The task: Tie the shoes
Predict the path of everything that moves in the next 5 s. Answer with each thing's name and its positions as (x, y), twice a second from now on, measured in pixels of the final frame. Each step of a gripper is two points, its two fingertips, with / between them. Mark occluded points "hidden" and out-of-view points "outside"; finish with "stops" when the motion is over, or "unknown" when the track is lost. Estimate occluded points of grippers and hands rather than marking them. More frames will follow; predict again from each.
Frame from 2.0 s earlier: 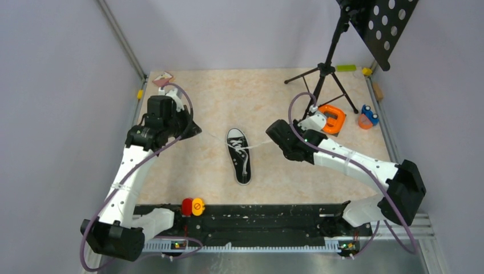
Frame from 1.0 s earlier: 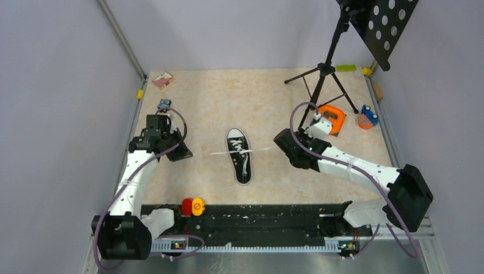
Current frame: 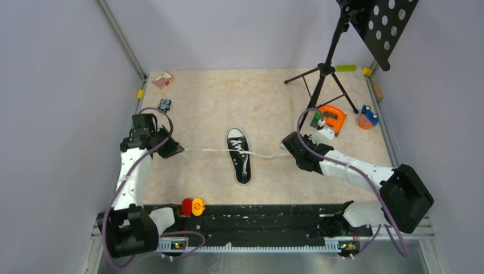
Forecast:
robot's left gripper: (182, 149)/(182, 149) (193, 146)/(193, 146) (195, 146)/(195, 146) (193, 148)/(193, 148) (193, 148)/(193, 148) (184, 148)/(184, 148) (173, 150)/(173, 150) (182, 159)/(182, 159) (222, 159)/(238, 155) (234, 162)/(249, 160) (236, 160)/(248, 159)
robot's right gripper: (303, 150)/(303, 150) (284, 146)/(291, 152) (259, 149)/(264, 157) (255, 154)/(259, 164) (256, 156)/(256, 156) (264, 153)/(264, 153) (265, 147)/(265, 147) stops

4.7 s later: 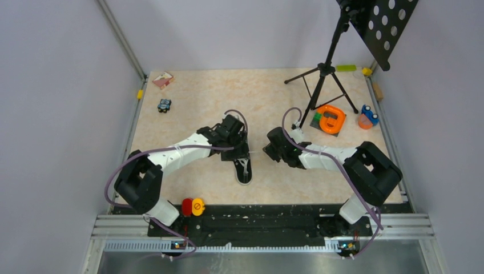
white shoelace: (241, 154) (241, 154) (238, 152) (232, 149) (231, 149) (228, 148) (229, 152) (234, 154) stops
robot's left gripper: (235, 159)/(248, 157) (238, 160)/(245, 159) (209, 137)/(209, 137) (178, 147)/(178, 147) (179, 153)/(179, 153) (177, 122)/(177, 122) (175, 144)/(175, 144) (177, 155)/(181, 148) (208, 151)/(219, 141) (229, 150)/(236, 143) (229, 149)/(234, 144)

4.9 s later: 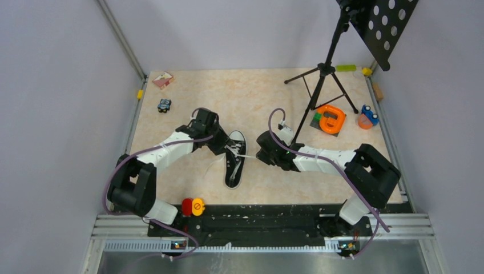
robot's left gripper: (228, 149)/(234, 143) (230, 151)/(233, 149) (230, 151)/(230, 151) (228, 157)/(228, 157) (228, 155)/(228, 155) (231, 153)/(231, 153) (236, 150)/(236, 150) (235, 151)/(239, 148) (235, 149)/(240, 146) (233, 146)/(238, 142) (233, 142)/(237, 138)
robot's right gripper: (258, 154)/(258, 154) (259, 154)/(259, 154) (259, 154)/(259, 154) (258, 154)/(259, 154) (259, 153)/(259, 153) (256, 152)/(265, 156) (246, 145)/(255, 143) (242, 144)/(250, 142) (245, 146)/(252, 145) (243, 147)/(250, 145) (238, 149)/(246, 148)

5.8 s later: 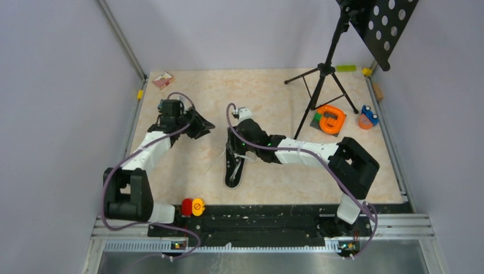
robot's left gripper: (210, 130)/(214, 126) (200, 138)/(203, 134) (200, 139)/(204, 134) (205, 148)/(213, 141) (216, 152)/(226, 147) (202, 162)/(215, 157) (202, 167)/(214, 164) (208, 163)/(208, 163) (208, 157)/(208, 157) (213, 146)/(213, 146) (215, 134)/(215, 134)
robot's right gripper: (227, 145)/(235, 142) (232, 147)/(238, 145) (234, 145)/(235, 145) (239, 148)/(239, 148) (241, 147)/(241, 147) (241, 146)/(241, 146) (240, 145)/(240, 145) (238, 147)/(245, 145) (229, 149)/(235, 146) (229, 151)/(235, 148) (225, 146)/(232, 143)

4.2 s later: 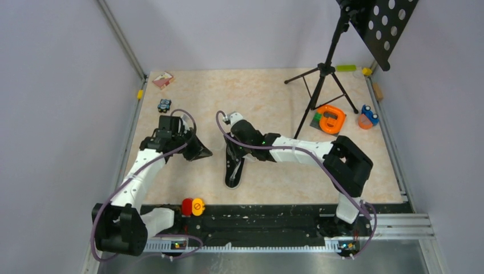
robot's left gripper: (211, 153)/(211, 153) (213, 138)/(213, 138) (215, 131)/(215, 131) (211, 131)/(211, 131) (209, 162)/(209, 162) (205, 175)/(205, 175) (201, 178)/(201, 178) (204, 176)/(204, 176) (193, 161)/(204, 154) (219, 154)/(227, 152) (224, 153)/(230, 153)
robot's right gripper: (229, 151)/(235, 148) (229, 150)/(235, 147) (223, 144)/(229, 141) (232, 147)/(232, 147) (239, 145)/(239, 145) (236, 146)/(236, 146) (232, 152)/(232, 152) stops

